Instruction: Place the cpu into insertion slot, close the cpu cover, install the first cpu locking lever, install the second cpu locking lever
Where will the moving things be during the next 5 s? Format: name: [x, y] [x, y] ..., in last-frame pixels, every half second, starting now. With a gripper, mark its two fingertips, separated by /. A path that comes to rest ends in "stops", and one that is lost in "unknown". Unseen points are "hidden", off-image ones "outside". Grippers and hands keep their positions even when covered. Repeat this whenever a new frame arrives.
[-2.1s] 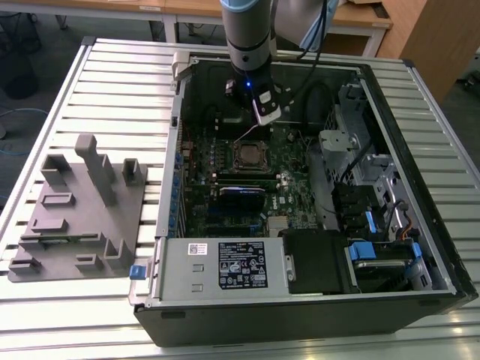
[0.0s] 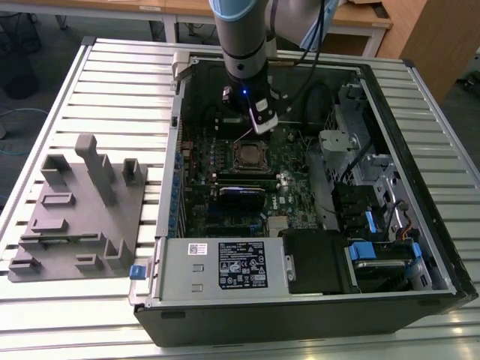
black robot gripper: [253, 128]/[257, 128] [253, 131]/[257, 130] [253, 133]/[257, 132] [253, 135]/[257, 134] [253, 135]/[257, 134] [253, 136]/[257, 135] [253, 137]/[257, 136] stops

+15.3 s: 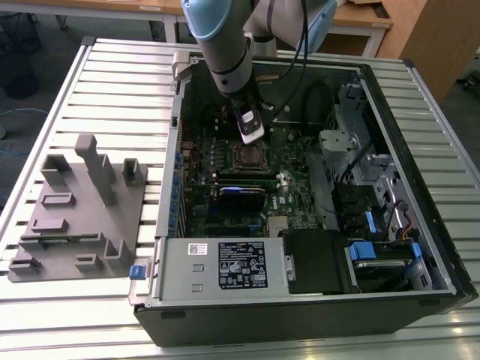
black robot gripper: [253, 141]/[257, 140] [253, 142]/[257, 141] [253, 142]/[257, 142] [253, 142]/[257, 142] [254, 138]/[258, 138] [254, 135]/[258, 134] [253, 133]/[256, 133] [251, 131]/[255, 131] [250, 130]/[254, 129] [248, 129]/[252, 129] [244, 131]/[248, 130]

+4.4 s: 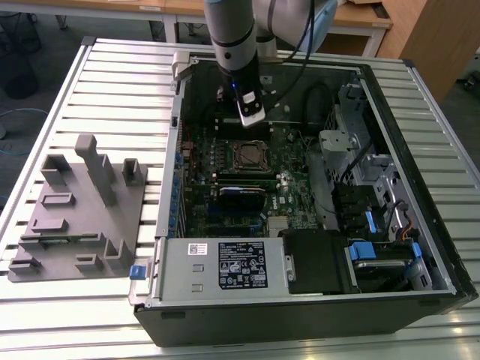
black robot gripper: [249, 129]/[253, 128] [245, 131]/[249, 130] [243, 132]/[246, 131] [241, 133]/[245, 132] [243, 133]/[246, 132] [244, 134]/[248, 133] [246, 134]/[250, 133] [248, 136]/[251, 135] [249, 139]/[253, 138] [250, 142]/[254, 141] [251, 145]/[255, 144]

